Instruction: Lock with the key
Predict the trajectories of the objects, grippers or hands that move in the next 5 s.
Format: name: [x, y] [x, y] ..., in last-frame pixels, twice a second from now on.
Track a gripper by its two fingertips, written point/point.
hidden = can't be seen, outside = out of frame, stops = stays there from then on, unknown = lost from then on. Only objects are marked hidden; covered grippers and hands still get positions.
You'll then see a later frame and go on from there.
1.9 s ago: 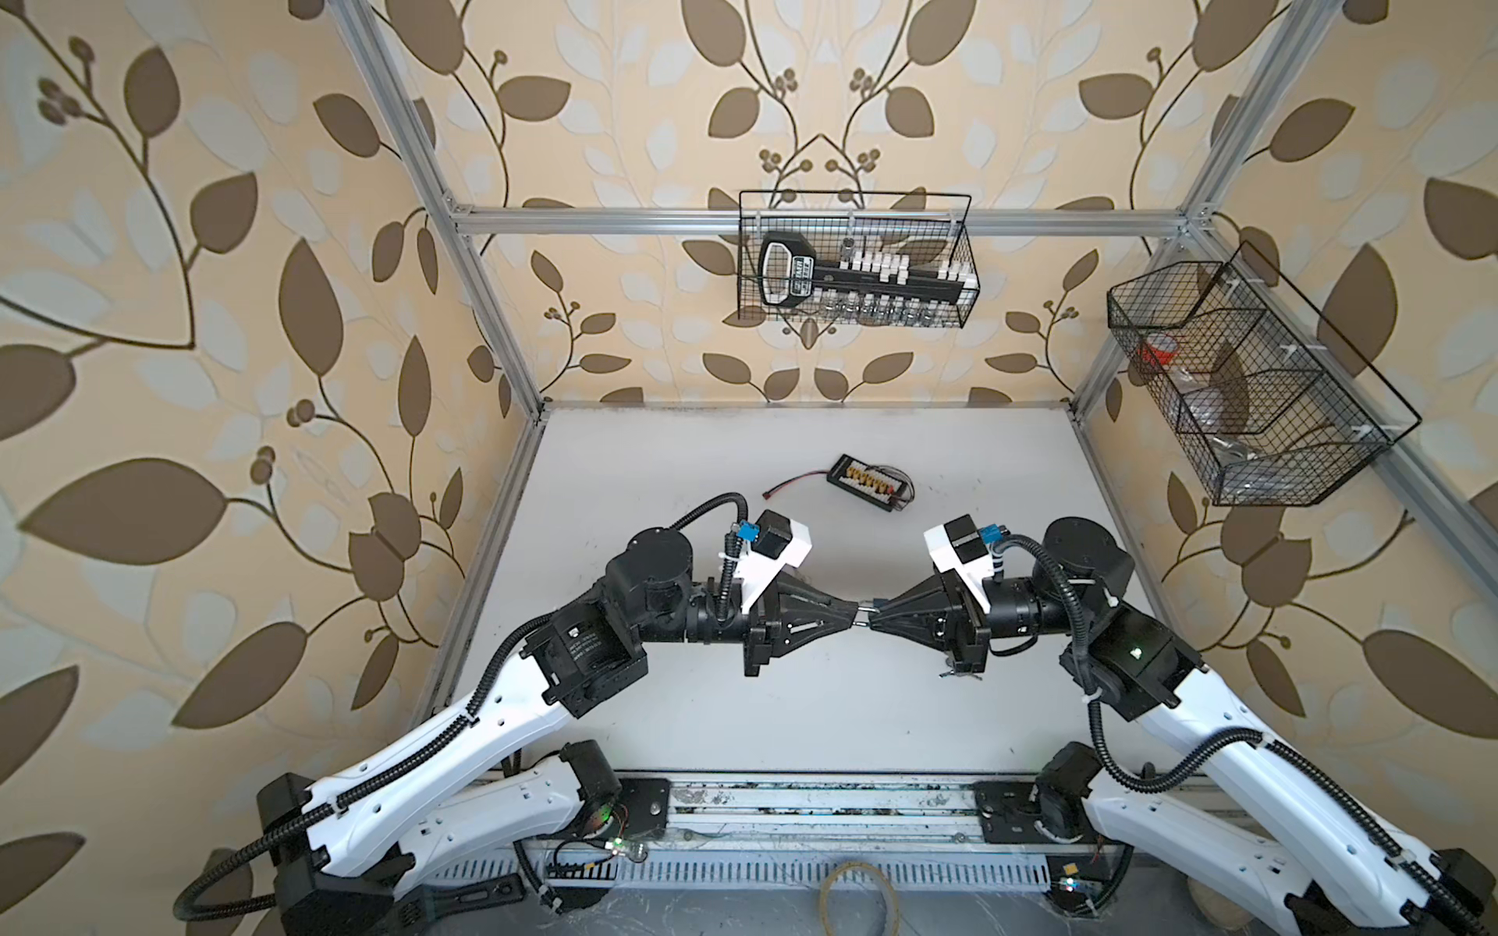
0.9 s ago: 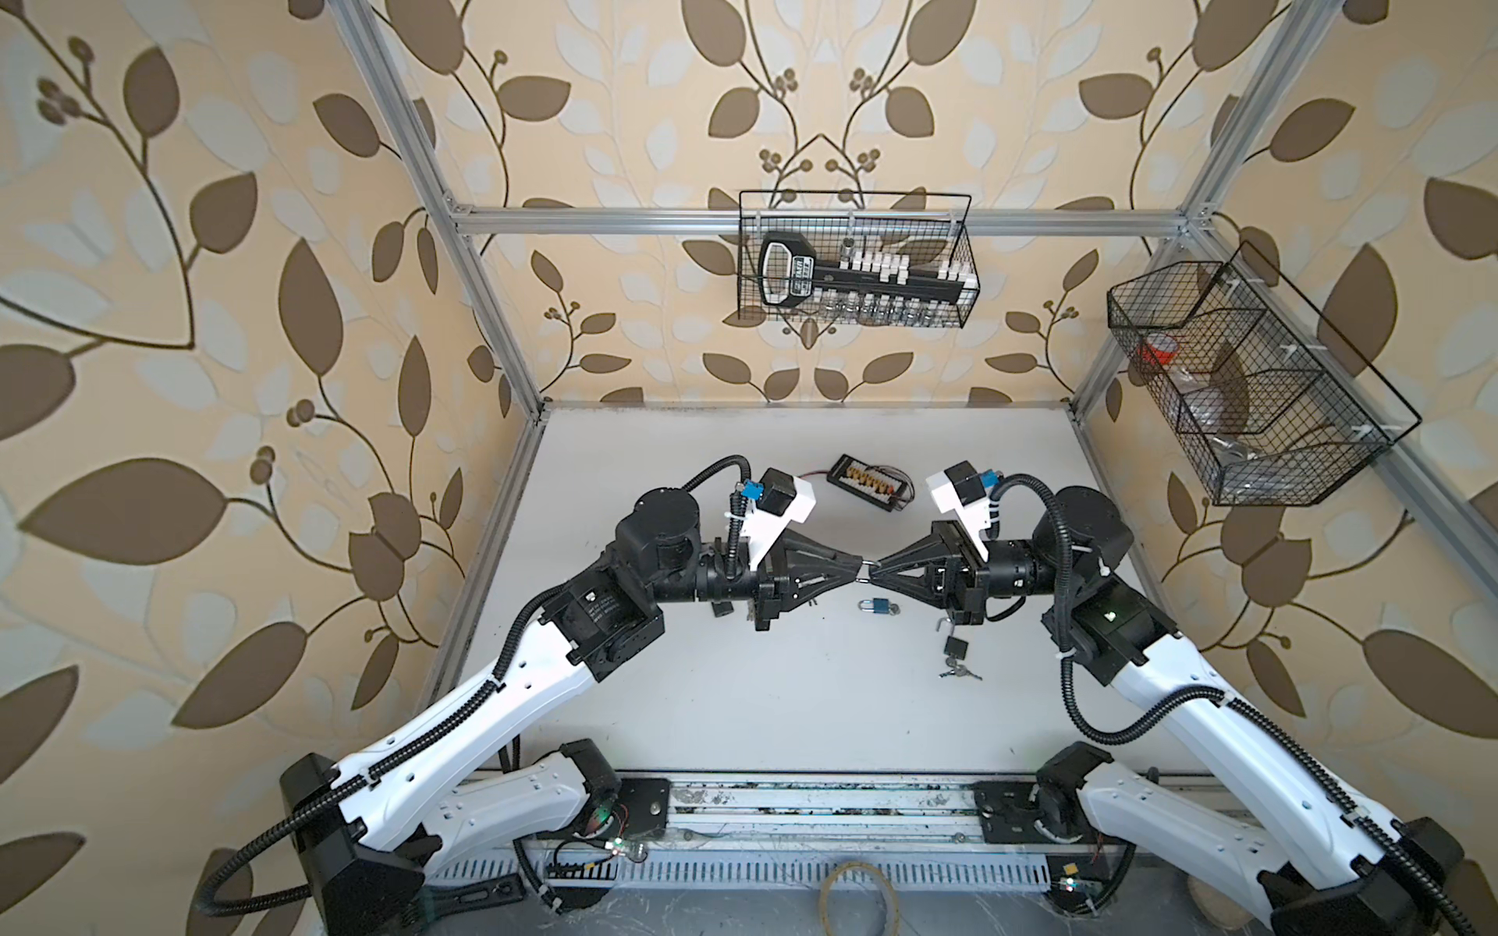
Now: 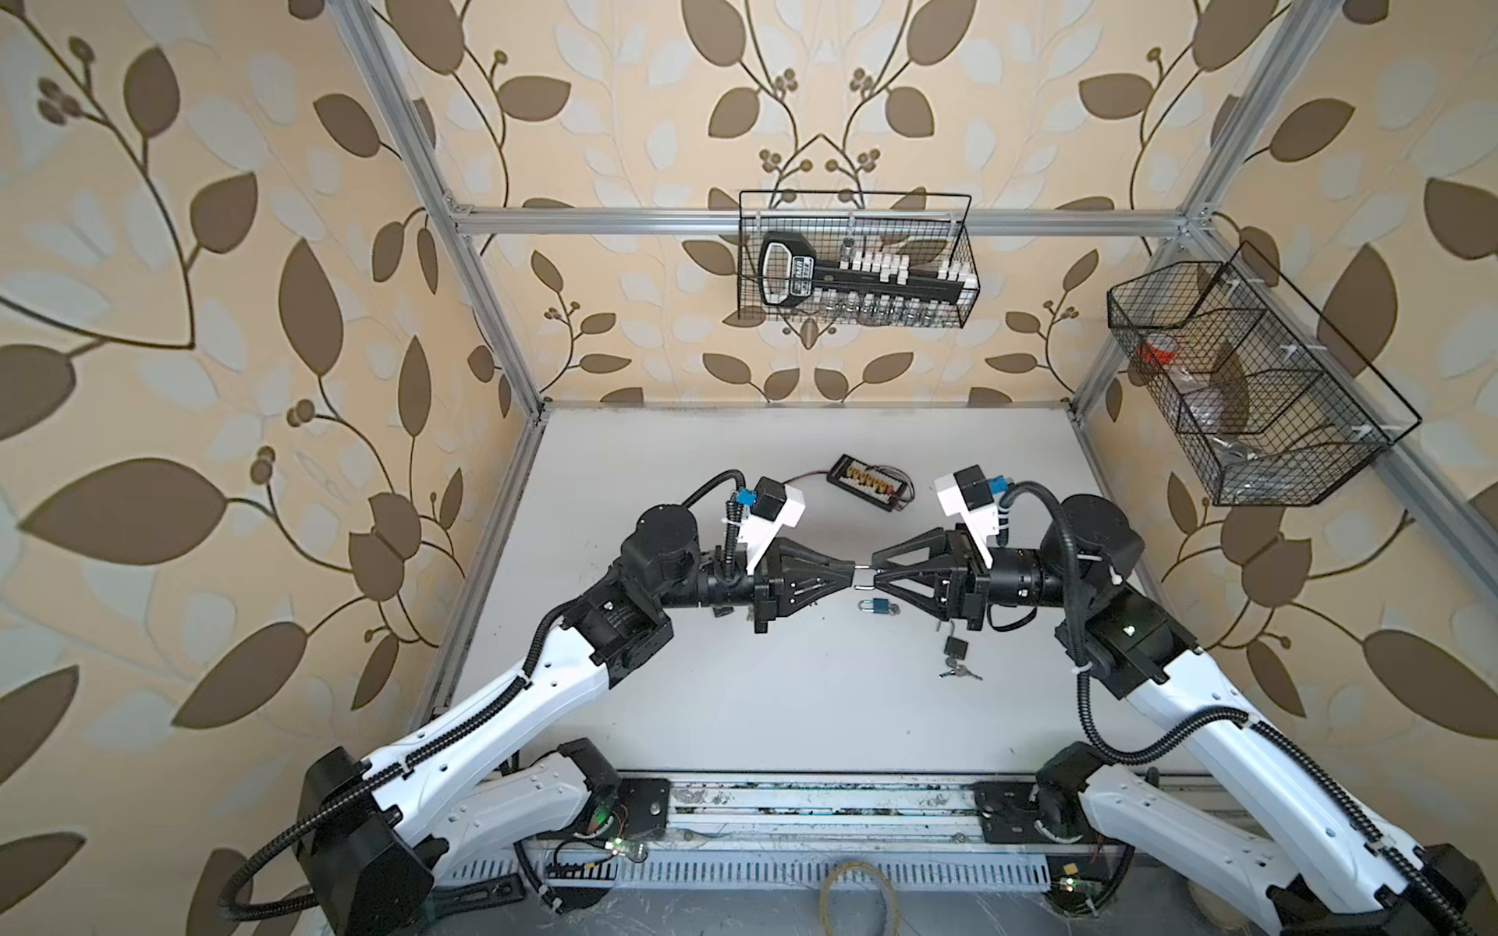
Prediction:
black padlock: [847, 576] [843, 578] [845, 576] [845, 576] [845, 576] [845, 577] [854, 580] [864, 583] [866, 586] stops
robot's right gripper: [875, 579]/[873, 562] [880, 579]/[877, 550] [872, 590]/[867, 560] [869, 581]/[866, 572] [866, 584]/[862, 575] [866, 581]/[865, 580] [859, 588]/[859, 587] [867, 593]/[861, 571] [862, 584]/[861, 583] [873, 587]/[873, 586] [885, 592]/[885, 591]

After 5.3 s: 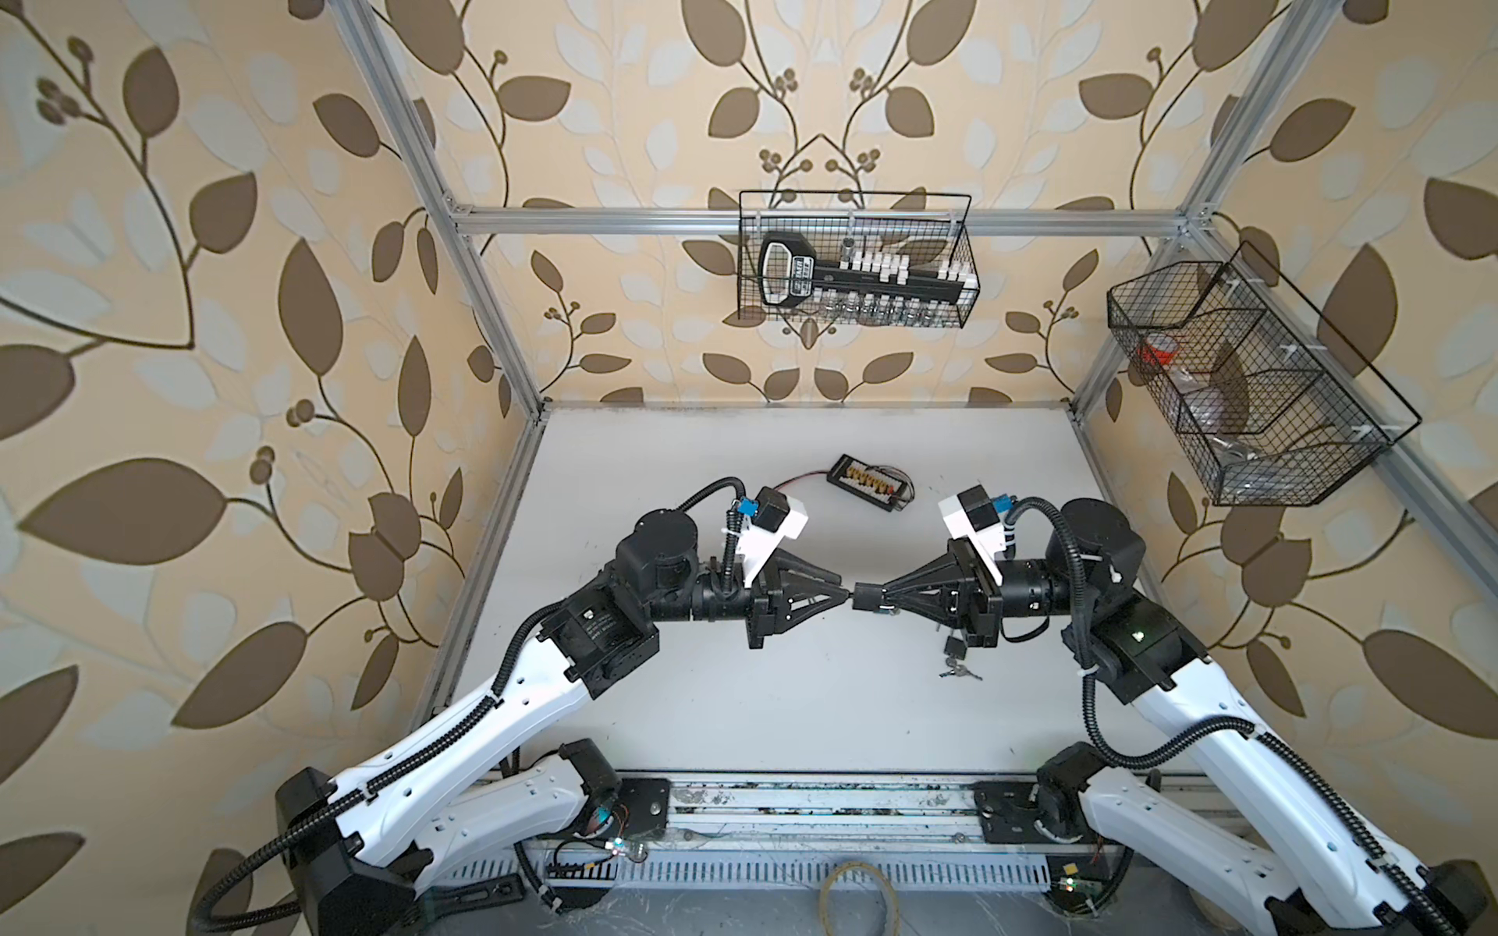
black padlock: [875, 597] [880, 594] [887, 578] [861, 611] [845, 578] stops
silver keys on ring: [840, 597] [838, 592] [808, 585] [744, 592] [713, 584] stops
robot's left gripper: [839, 583]/[843, 593] [832, 587]/[833, 589] [796, 583]/[798, 585] [736, 589]/[737, 590] [705, 586]/[707, 586] stops
robot's right gripper: [885, 594]/[885, 593] [891, 591]/[891, 590] [893, 577]/[893, 576] [865, 608]/[866, 608] [846, 574]/[847, 573] [842, 558]/[843, 557] [842, 571]/[842, 570] [835, 582]/[837, 571] [842, 590]/[846, 574] [844, 567]/[850, 553] [841, 559]/[848, 545]

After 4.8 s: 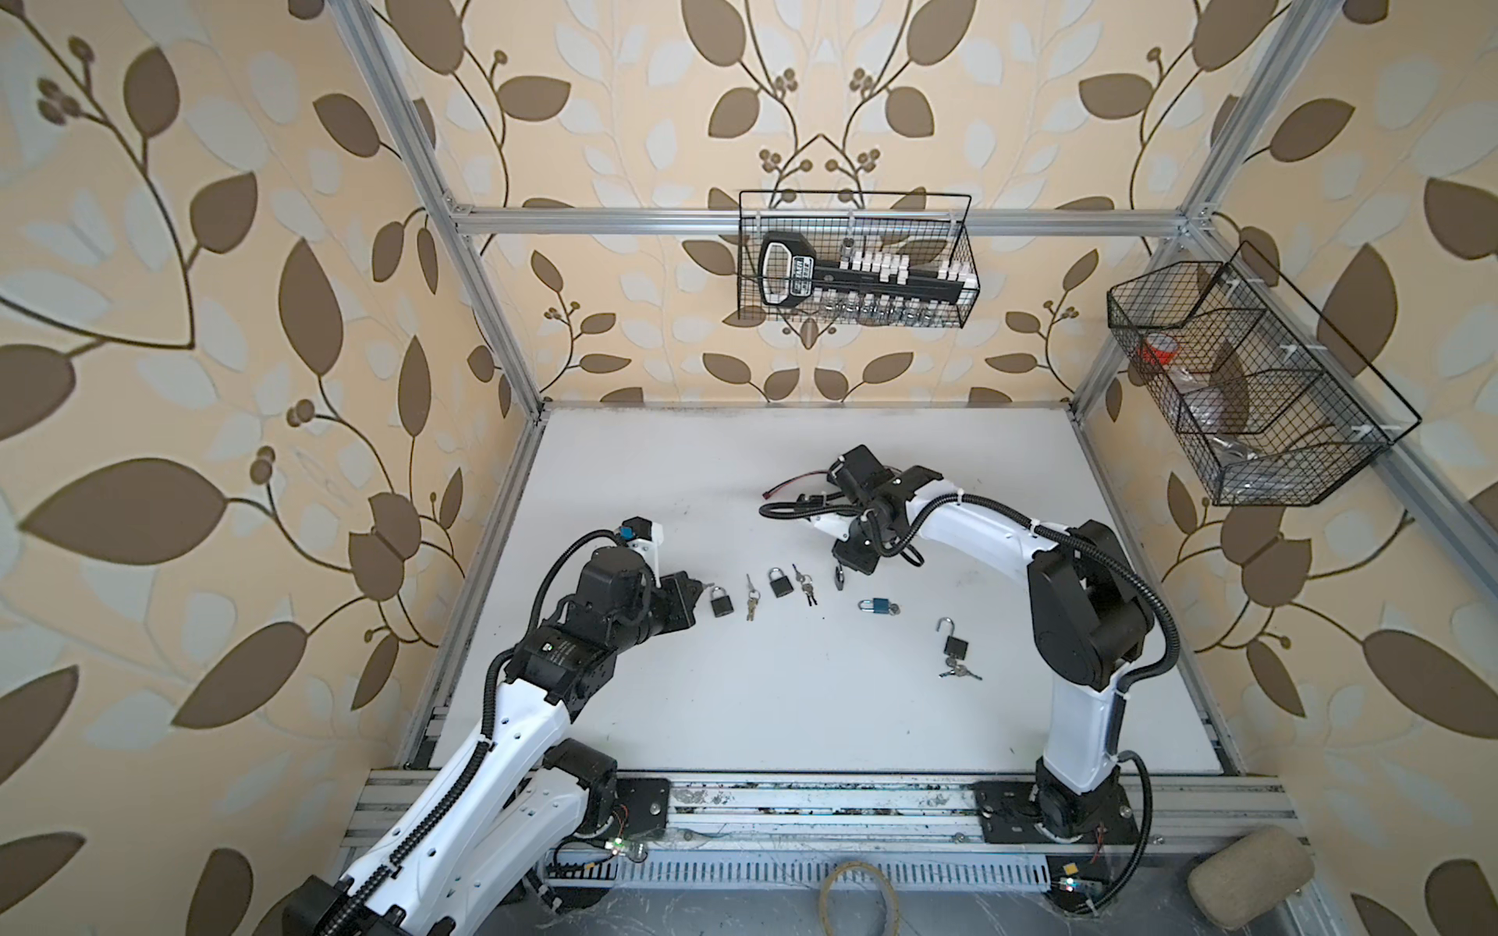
silver keys on ring: [705, 585] [708, 587] [711, 588] [714, 590] [714, 590] [715, 590] [734, 595] [748, 573] [778, 565] [818, 566] [850, 566]
robot's left gripper: [698, 588]/[700, 587] [705, 591]/[707, 591] [707, 591]/[709, 590] [707, 590]/[709, 590] [707, 590]/[709, 590] [707, 590]/[709, 590] [725, 597]/[727, 597] [743, 573]/[745, 573] [748, 560]/[750, 560] [826, 562]/[828, 562] [846, 561]/[847, 562]
robot's right gripper: [843, 562]/[850, 548] [860, 570]/[869, 557] [851, 579]/[863, 562] [841, 575]/[853, 558] [833, 568]/[846, 553] [840, 555]/[853, 543] [859, 581]/[860, 581] [860, 581]/[861, 581] [852, 566]/[853, 566] [871, 542]/[881, 528] [855, 583]/[853, 573]

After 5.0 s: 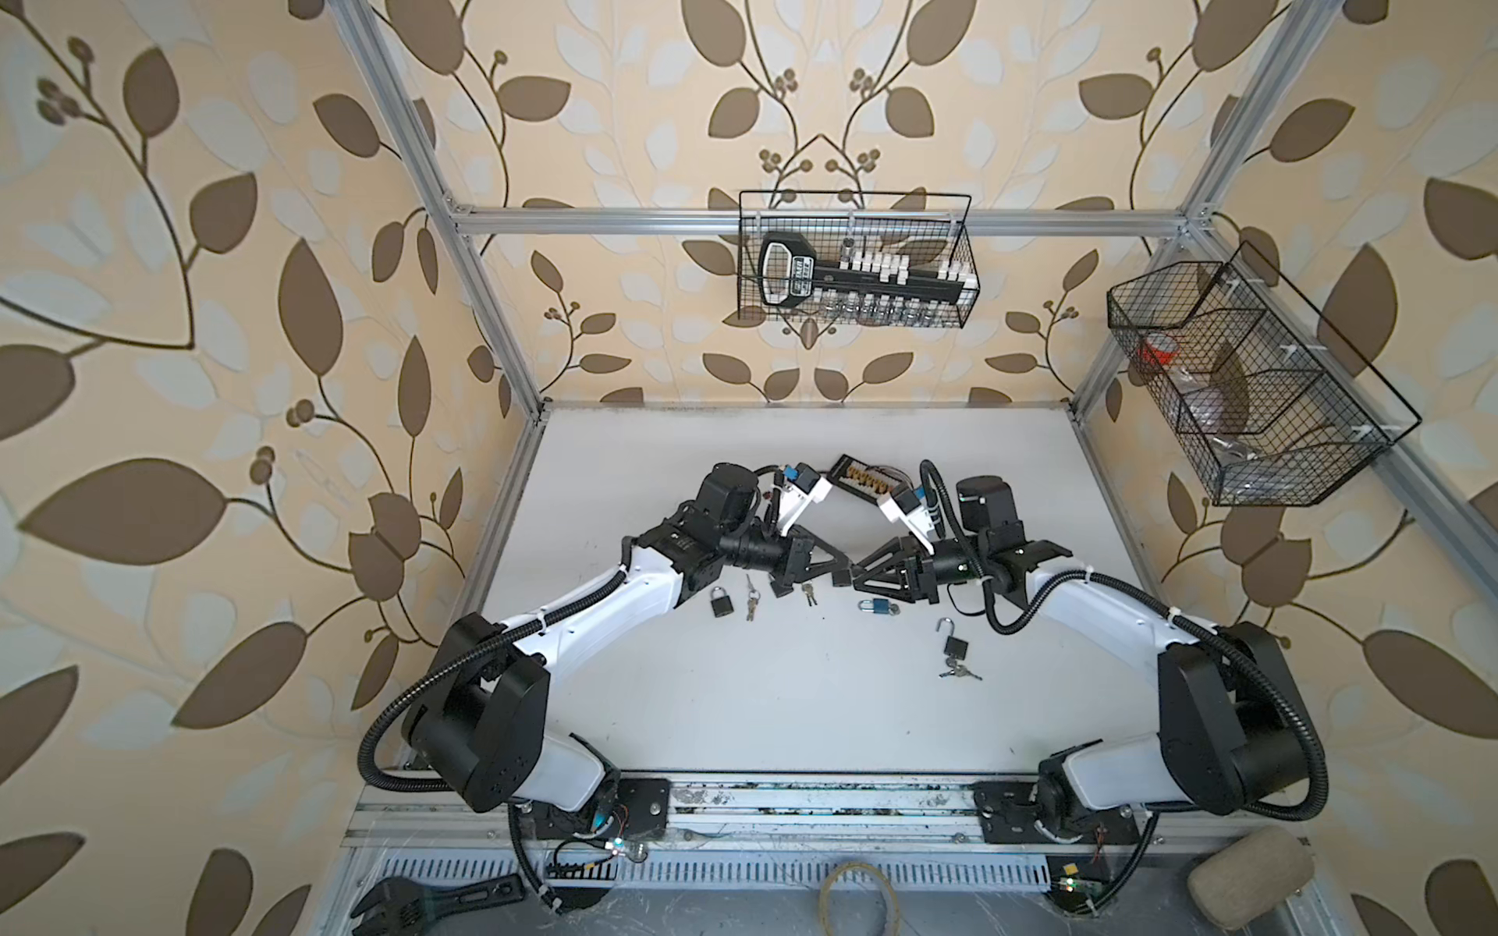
black padlock: [955, 641] [955, 641] [955, 641] [955, 641] [955, 641] [955, 641] [955, 641] hidden [941, 631] [890, 550] [861, 585]
silver keys on ring: [960, 669] [960, 669] [960, 669] [960, 669] [960, 669] [960, 669] [960, 669] [957, 669] [945, 657] [901, 578] hidden
robot's left gripper: [846, 561]/[847, 562] [846, 564]/[847, 565] [776, 525]/[826, 539] [744, 559]/[797, 568] [730, 564]/[785, 572] [758, 606]/[812, 628] [800, 627]/[852, 658] [800, 624]/[853, 654] [767, 589]/[822, 606] [778, 547]/[823, 569] [817, 583]/[841, 602]
robot's right gripper: [855, 583]/[853, 573] [855, 580]/[855, 579] [869, 562]/[869, 562] [868, 565]/[868, 565] [870, 567]/[878, 566] [929, 568]/[939, 570] [946, 630]/[976, 640] [942, 643]/[967, 649] [942, 611]/[958, 614] [891, 553]/[904, 543] [859, 596]/[866, 578]

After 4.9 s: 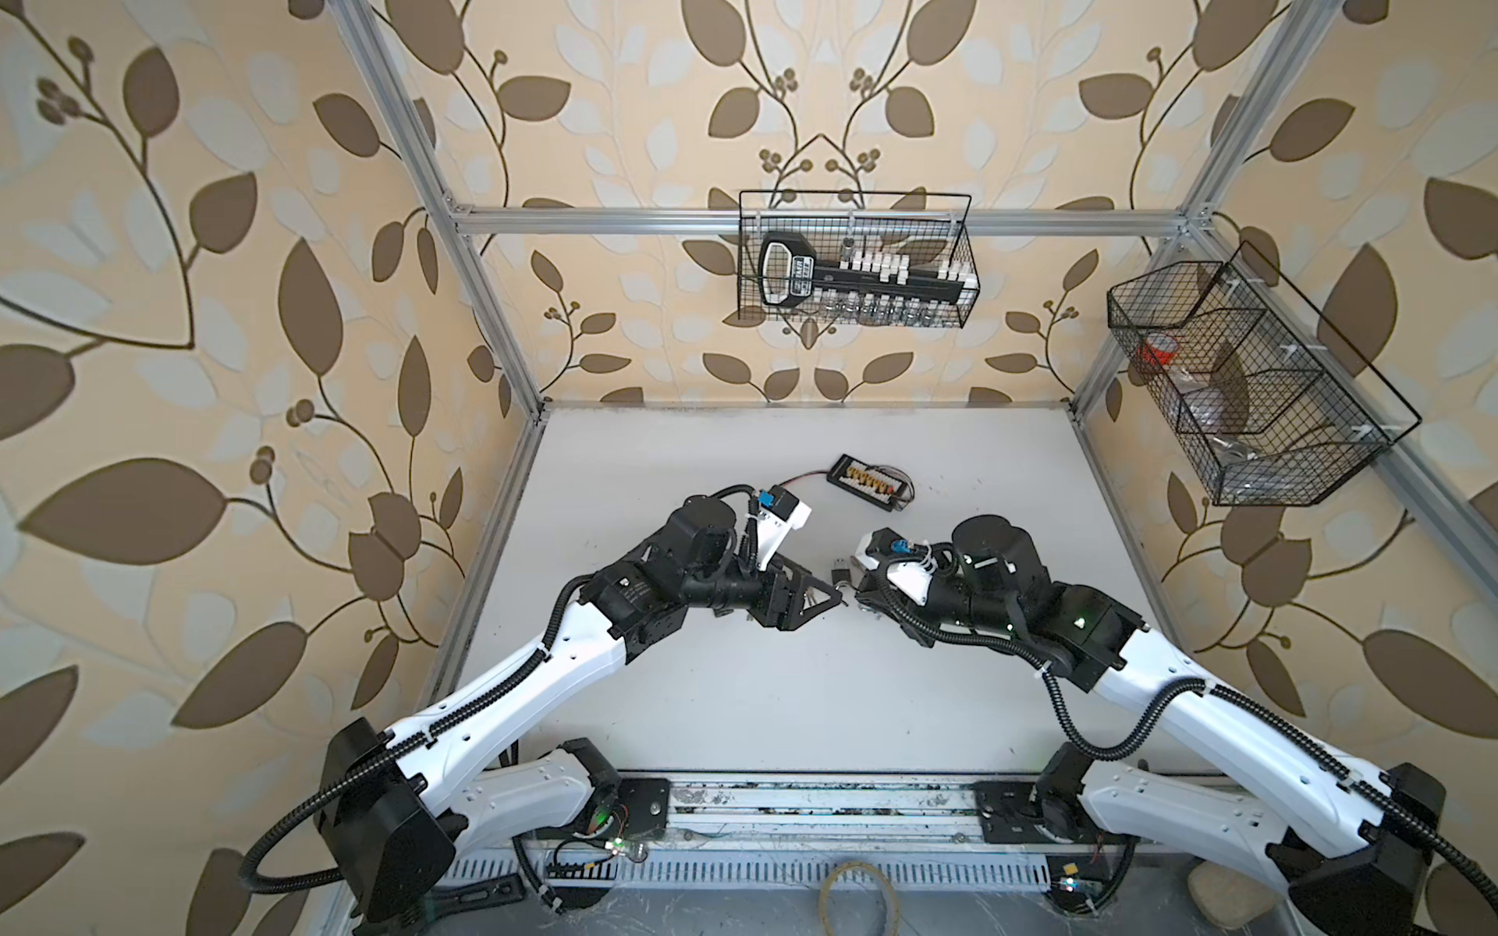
black padlock: [861, 585] [859, 588] [856, 590] [854, 590] [844, 588] [835, 562] stops
silver keys on ring: hidden hidden hidden hidden [866, 601] [860, 576] [861, 556] [865, 555] hidden hidden hidden
robot's left gripper: [813, 579]/[840, 599] [837, 600]/[845, 606] [842, 595]/[847, 600] [844, 595]/[848, 599] [847, 594]/[848, 596] [818, 544]/[819, 545] stops
robot's right gripper: [860, 594]/[867, 577] [859, 601]/[865, 582] [858, 605]/[864, 586] [858, 604]/[864, 586] [857, 603]/[865, 580] [848, 587]/[884, 524] [842, 561]/[855, 518] [839, 571]/[840, 541] [840, 558]/[840, 543] stops

